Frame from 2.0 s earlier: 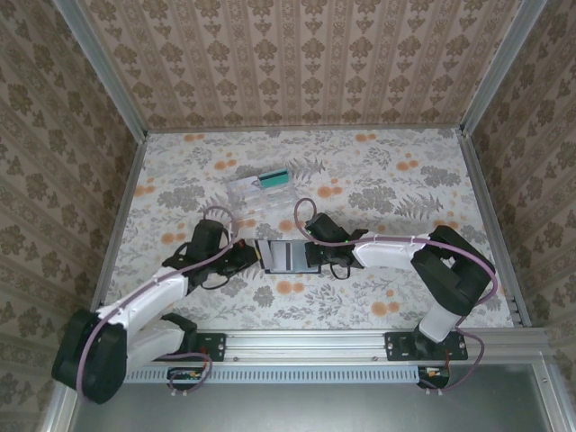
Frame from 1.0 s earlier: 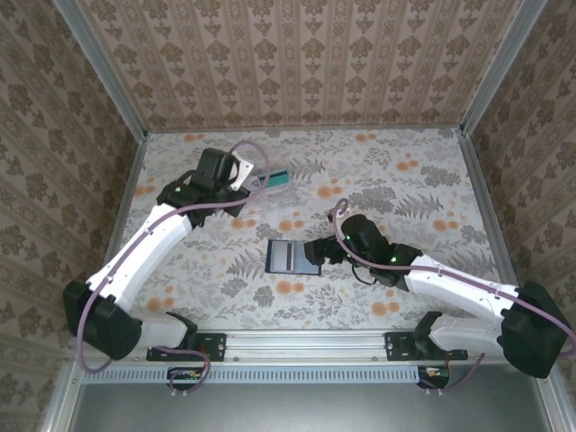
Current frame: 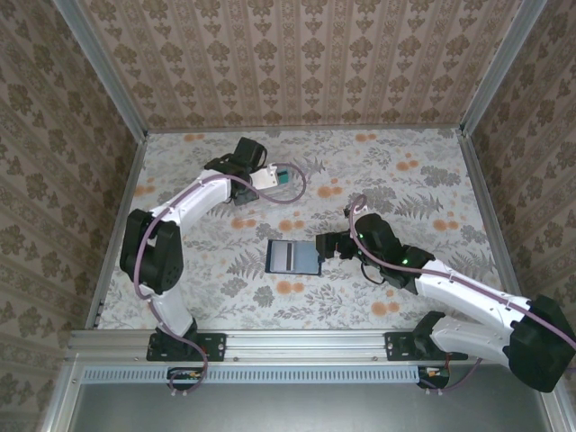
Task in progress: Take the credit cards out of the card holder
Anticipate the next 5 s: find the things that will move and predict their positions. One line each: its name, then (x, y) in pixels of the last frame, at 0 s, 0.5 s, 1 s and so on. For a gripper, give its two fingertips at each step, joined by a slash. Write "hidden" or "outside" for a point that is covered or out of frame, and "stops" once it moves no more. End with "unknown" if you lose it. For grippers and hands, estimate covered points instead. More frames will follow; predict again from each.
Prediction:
pale card with black stripe: (248, 199) (247, 195) hidden hidden hidden (242, 186) stops
robot's left gripper: (243, 187)/(243, 187) (238, 184)/(239, 189) (233, 172)/(235, 178) (235, 173)/(237, 180) (231, 175)/(234, 183) (230, 176)/(234, 184) (214, 165)/(232, 176) (235, 236)/(250, 233) (269, 255)/(276, 254) (277, 259)/(284, 258) (280, 259)/(286, 257)
robot's right gripper: (320, 236)/(348, 231) (320, 236)/(349, 231) (320, 237)/(348, 232) (320, 237)/(348, 232) (319, 238)/(348, 233) (319, 238)/(348, 233) (318, 244)/(340, 239) (314, 259)/(325, 256) (312, 262)/(319, 261) (310, 262)/(317, 260) (298, 258)/(303, 258)

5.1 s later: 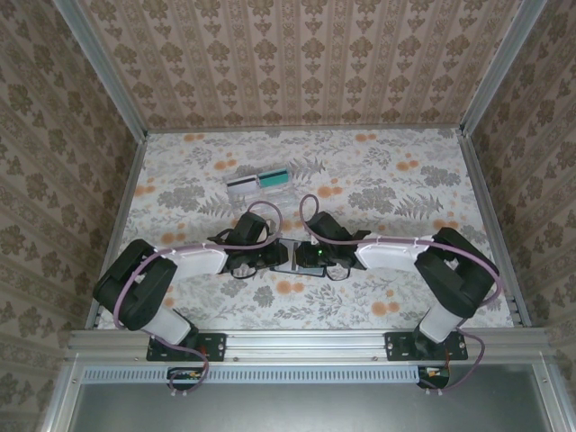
pale card with black stripe: (288, 256) (288, 255) (289, 255) (291, 255) (296, 253) (304, 247) (316, 233) hidden hidden hidden hidden
robot's left gripper: (280, 259)/(286, 257) (280, 259)/(287, 258) (281, 259)/(288, 258) (279, 259)/(286, 258) (276, 260)/(282, 258) (275, 260)/(282, 259) (261, 247)/(277, 244) (205, 229)/(234, 222) (170, 244)/(201, 234) (157, 251)/(189, 240) (155, 252)/(187, 240)
robot's right gripper: (298, 258)/(302, 258) (296, 259)/(301, 260) (296, 258)/(299, 259) (299, 256)/(300, 256) (303, 255)/(304, 255) (314, 251)/(315, 251) (325, 239)/(326, 239) (292, 203)/(292, 202) (263, 193)/(264, 192) (250, 186)/(249, 185) (245, 187)/(244, 186)

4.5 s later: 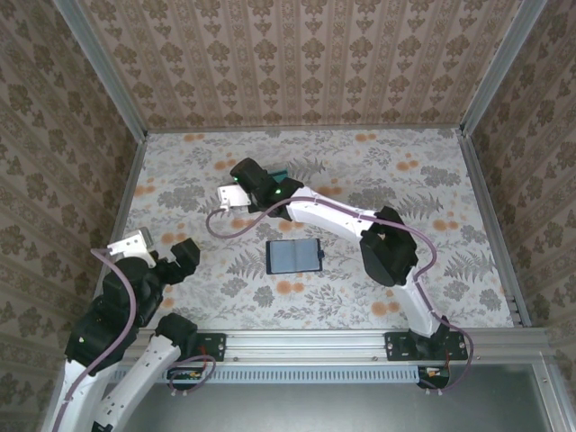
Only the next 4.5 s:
robot's left gripper: (157, 251)/(189, 240) (155, 252)/(187, 240) (155, 252)/(187, 240) (155, 253)/(188, 240) (156, 253)/(189, 241) (156, 254)/(189, 241) (157, 253)/(190, 241) (172, 245)/(205, 235) (183, 212)/(219, 207) (161, 214)/(193, 209)
robot's right gripper: (250, 186)/(250, 185) (245, 187)/(244, 186) (249, 187)/(249, 186) (247, 185)/(247, 182) (248, 179)/(247, 172) (246, 172)/(246, 166) (248, 175)/(248, 167) (268, 170)/(276, 156) (341, 173)/(376, 160) (389, 197)/(421, 197)

